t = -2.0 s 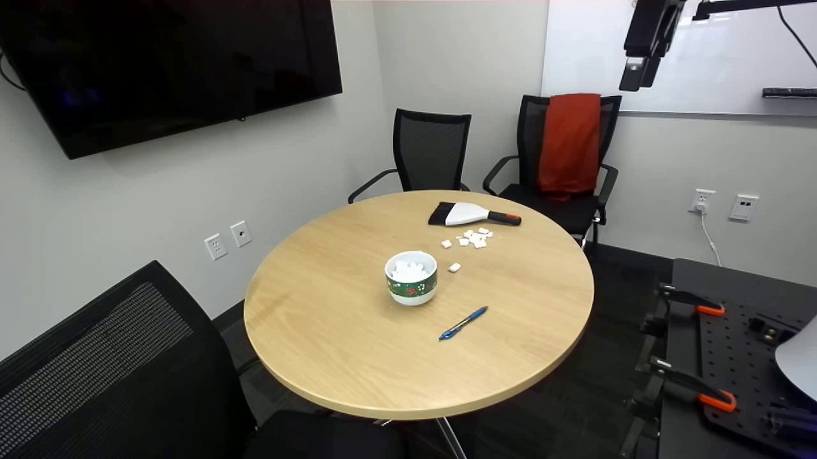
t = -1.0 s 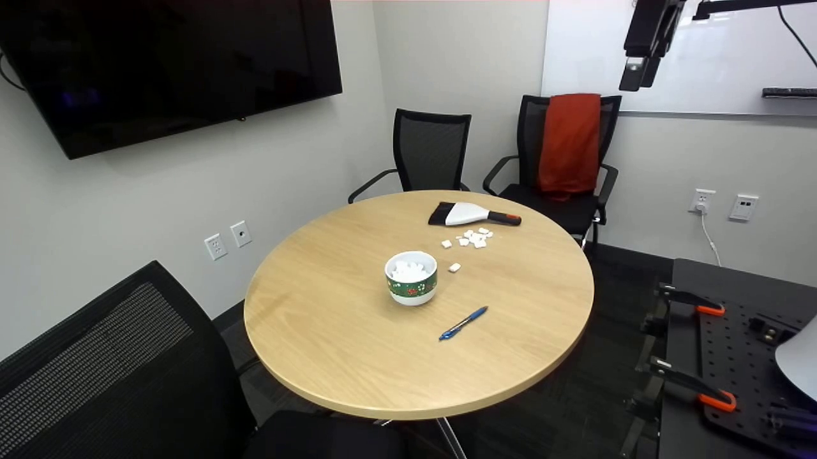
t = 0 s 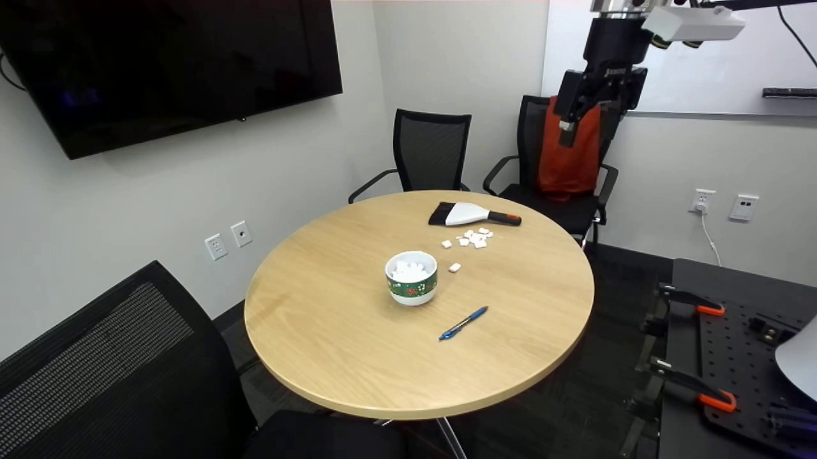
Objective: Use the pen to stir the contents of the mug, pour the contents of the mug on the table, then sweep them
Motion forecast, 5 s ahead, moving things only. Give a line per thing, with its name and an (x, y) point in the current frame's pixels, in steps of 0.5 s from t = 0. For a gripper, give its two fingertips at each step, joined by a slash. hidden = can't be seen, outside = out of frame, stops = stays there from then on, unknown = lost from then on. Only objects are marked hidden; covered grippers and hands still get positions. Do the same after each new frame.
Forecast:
gripper: (602, 138)/(565, 145) (600, 138)/(562, 144) (578, 193)/(541, 198) (576, 217)/(552, 236) (569, 203)/(558, 230) (531, 195)/(534, 223) (527, 199)/(537, 227) (498, 238)/(524, 265) (491, 254)/(522, 278) (472, 261)/(498, 288) (453, 289)/(478, 316)

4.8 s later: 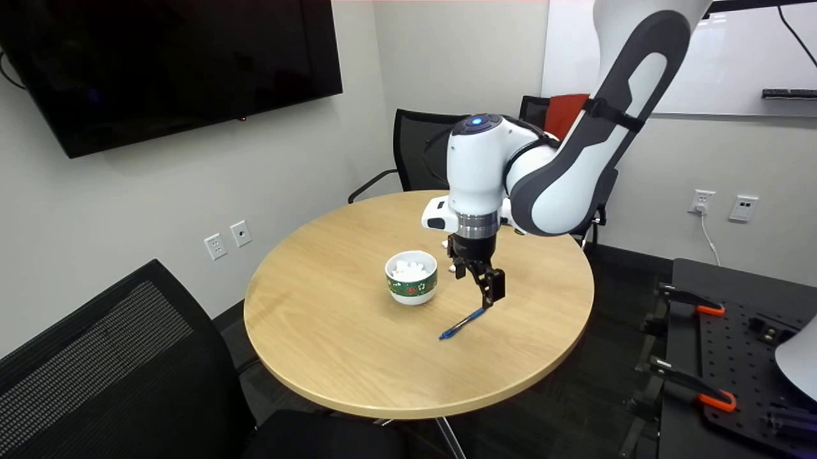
blue pen: (463, 323) (463, 323) (463, 323) (463, 323) (464, 323) (465, 324) (459, 316) (444, 291) (448, 279) (425, 255) (417, 203)
gripper: (460, 278)/(485, 306) (449, 301)/(474, 329) (445, 307)/(471, 335) (442, 312)/(468, 339) (443, 319)/(468, 344) (449, 331)/(459, 341) (447, 327)/(452, 332) (422, 287)/(425, 293) (432, 280)/(435, 287) (405, 251)/(406, 258) (400, 187)/(397, 192)

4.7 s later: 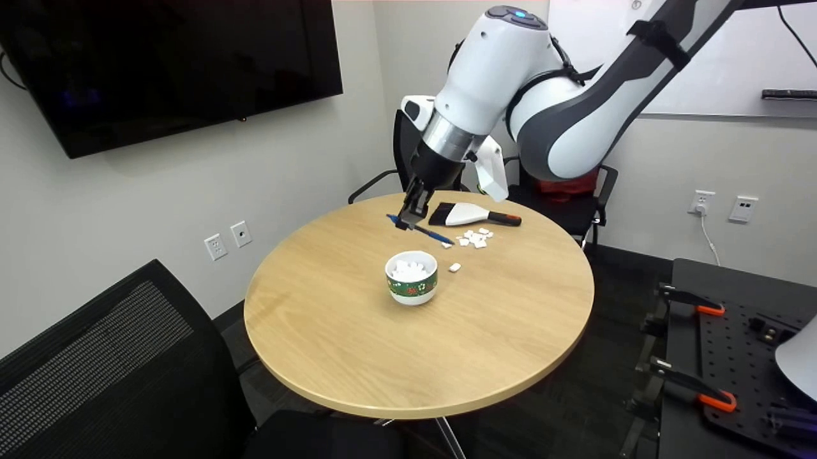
blue pen: (420, 229) (414, 182) (407, 184) (396, 197) (394, 207) (399, 207) (405, 209) (410, 222) (415, 235) (413, 246) (411, 256)
gripper: (400, 220)/(399, 226) (397, 165)/(393, 169) (391, 162)/(387, 167) (381, 182)/(376, 186) (380, 193)/(374, 197) (384, 195)/(379, 199) (394, 192)/(388, 196) (406, 209)/(399, 212) (411, 217)/(404, 220) (412, 229)/(405, 232) (411, 238)/(405, 241)

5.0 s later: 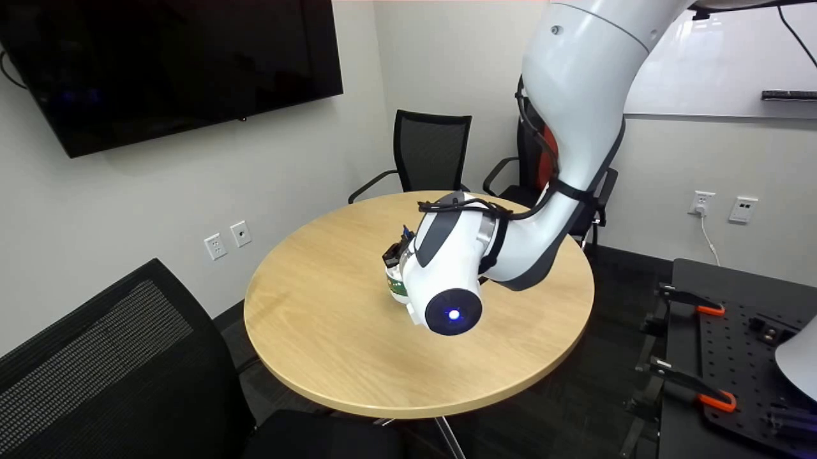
blue pen: (411, 256) (416, 252) (414, 246) (405, 247) (396, 252) (388, 258) (385, 266) (387, 273) (393, 274) (397, 273) hidden
gripper: (411, 238)/(405, 241) (417, 233)/(410, 236) (415, 226)/(409, 228) (407, 228)/(401, 231) (397, 231)/(391, 234) (386, 238)/(380, 240) (380, 247)/(374, 250) (380, 253)/(374, 257) (386, 259)/(380, 262) (394, 249)/(388, 253) (403, 239)/(397, 242)

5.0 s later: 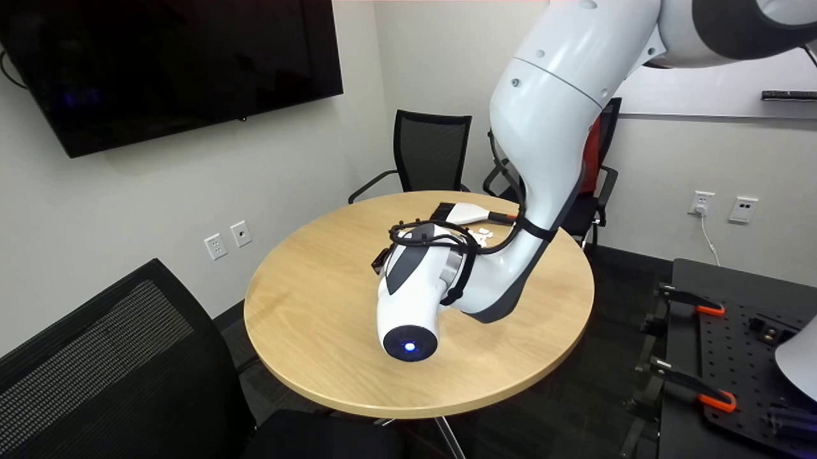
blue pen: hidden hidden (384, 227) (365, 276) (354, 322) (360, 337) (364, 348) stops
gripper: (403, 239)/(397, 242) (404, 230)/(397, 233) (380, 207)/(373, 210) (335, 240)/(328, 245) (337, 306)/(332, 312) (347, 331)/(342, 340) (353, 316)/(334, 347) (349, 276)/(319, 309) (389, 245)/(356, 269) (431, 240)/(397, 255) (432, 246)/(398, 262)

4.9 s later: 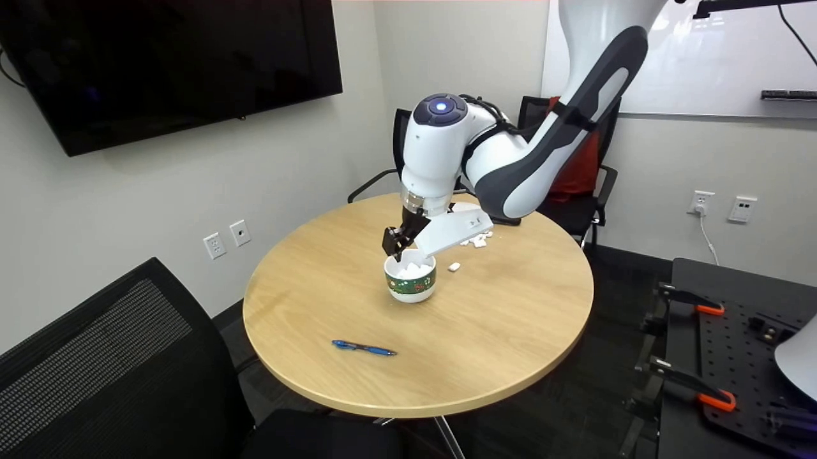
gripper: (432, 244)/(397, 259) (433, 257)/(399, 269) (438, 241)/(405, 251) (456, 235)/(426, 249) (457, 235)/(427, 251) (457, 233)/(427, 247) (451, 239)/(422, 252) (448, 242)/(419, 256) (446, 249)/(419, 263) (442, 258)/(422, 269) (433, 264)/(427, 267)

